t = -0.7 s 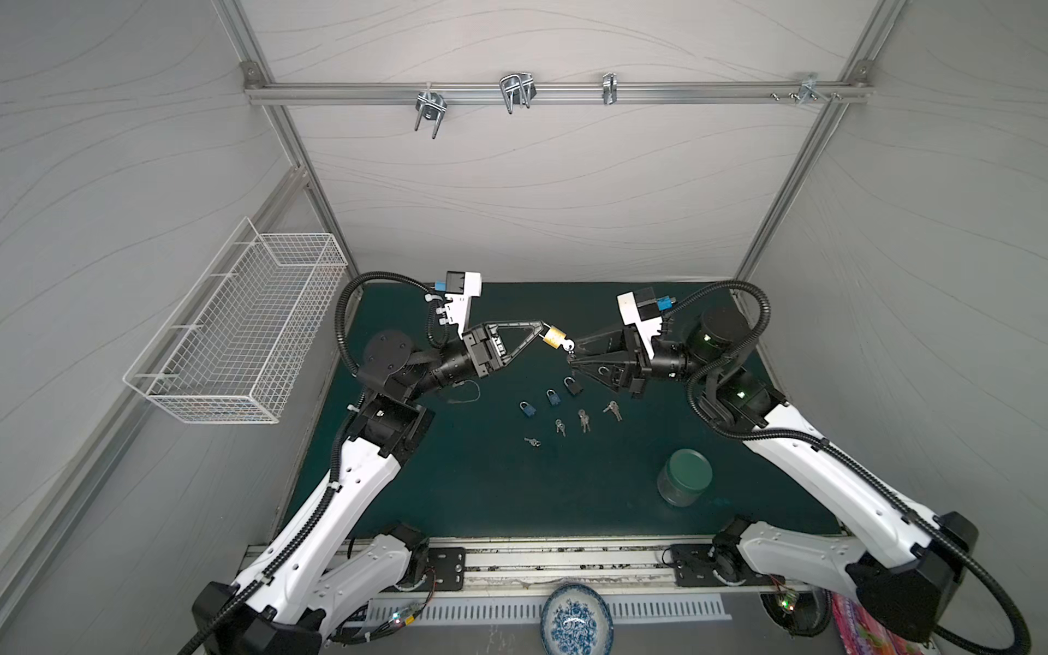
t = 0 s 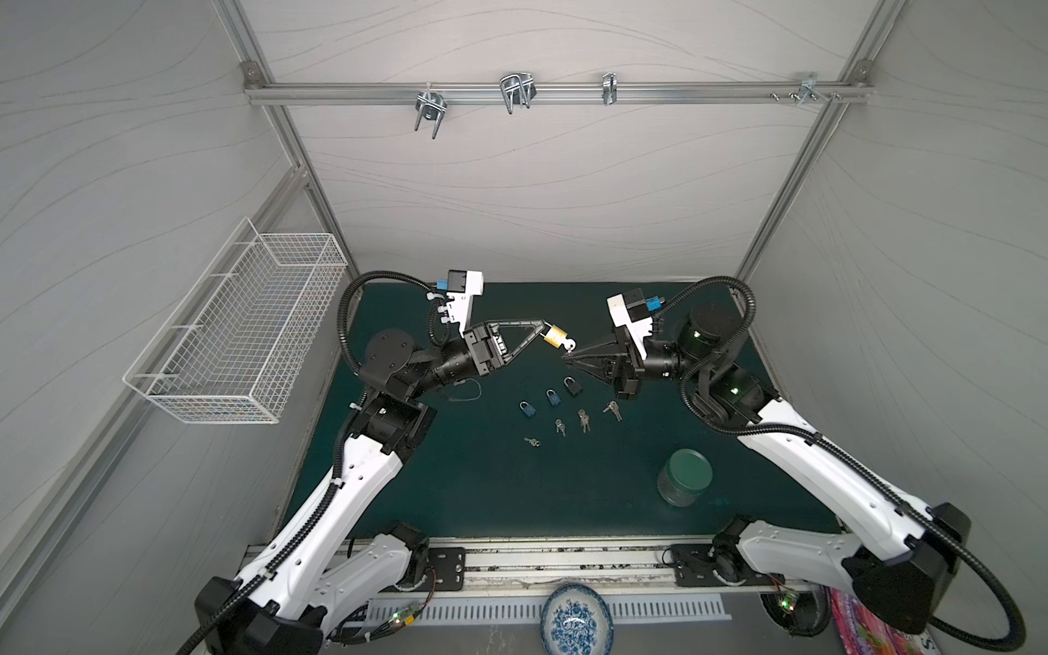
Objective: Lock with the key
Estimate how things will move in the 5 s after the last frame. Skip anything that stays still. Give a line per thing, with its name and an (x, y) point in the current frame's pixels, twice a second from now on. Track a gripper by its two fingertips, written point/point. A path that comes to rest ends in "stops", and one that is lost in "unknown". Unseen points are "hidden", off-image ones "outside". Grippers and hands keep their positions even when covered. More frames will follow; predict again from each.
brass padlock: (552, 334) (545, 332) (534, 336) (501, 363) (469, 391) (456, 399) (455, 400) (459, 398) (495, 387) (530, 390) (540, 391)
small silver keys: (568, 346) (573, 365) (573, 385) (553, 409) (534, 434) (518, 446) (508, 452) stops
left gripper: (544, 323)/(544, 327) (537, 321)/(537, 326) (526, 325)/(526, 330) (494, 355)/(494, 360) (462, 385)/(462, 390) (450, 394)/(450, 399) (449, 395)/(449, 400) (452, 393)/(452, 398) (487, 380)/(487, 385) (524, 382)/(524, 387) (535, 383)/(535, 388)
right gripper: (565, 355)/(565, 360) (571, 367)/(571, 372) (573, 382)/(573, 386) (555, 406)/(555, 411) (537, 431)/(537, 436) (519, 443)/(519, 448) (506, 449)/(504, 455) (514, 437)/(516, 449) (541, 406)/(541, 412) (543, 406)/(543, 414) (535, 396)/(534, 406)

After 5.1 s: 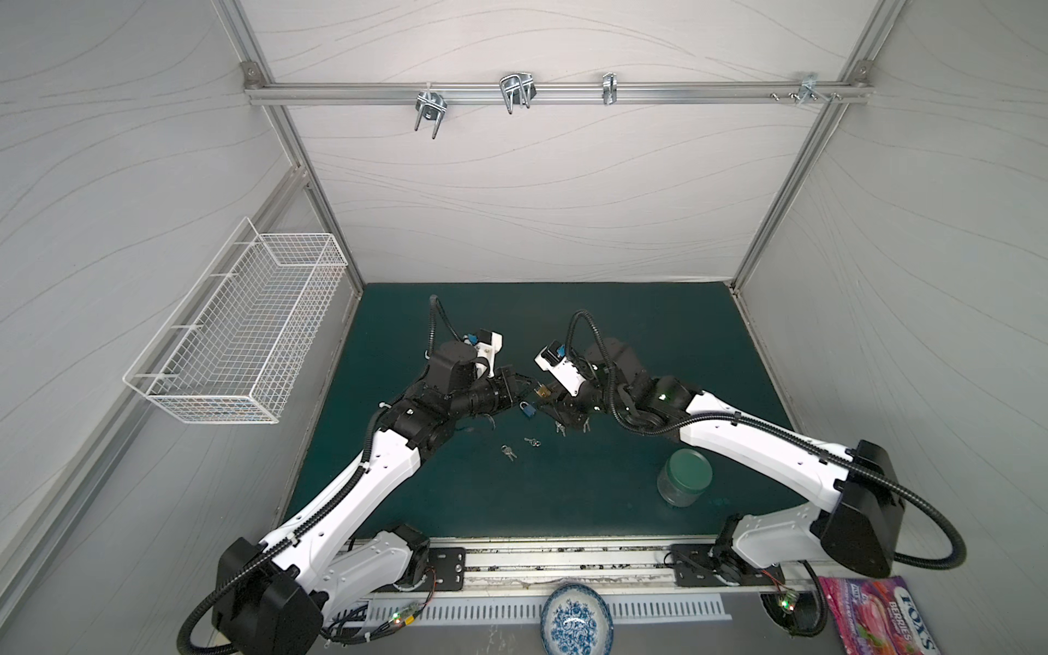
brass padlock: (540, 391) (540, 391) (539, 393) hidden hidden hidden hidden (499, 424) stops
left gripper: (535, 383)/(535, 388) (535, 383)/(535, 388) (527, 375)/(527, 393) (476, 385)/(483, 401) (438, 393)/(450, 407) (435, 395)/(448, 408) (436, 388)/(450, 403) (443, 369)/(454, 385) (434, 372)/(442, 386) (450, 377)/(454, 396) (446, 374)/(452, 394)
right gripper: (534, 395)/(532, 404) (537, 393)/(535, 401) (535, 391)/(534, 400) (512, 405)/(511, 412) (495, 415)/(495, 422) (496, 418)/(496, 425) (512, 401)/(516, 414) (578, 349)/(587, 370) (650, 342)/(652, 365) (658, 361)/(660, 383) (657, 373)/(659, 394)

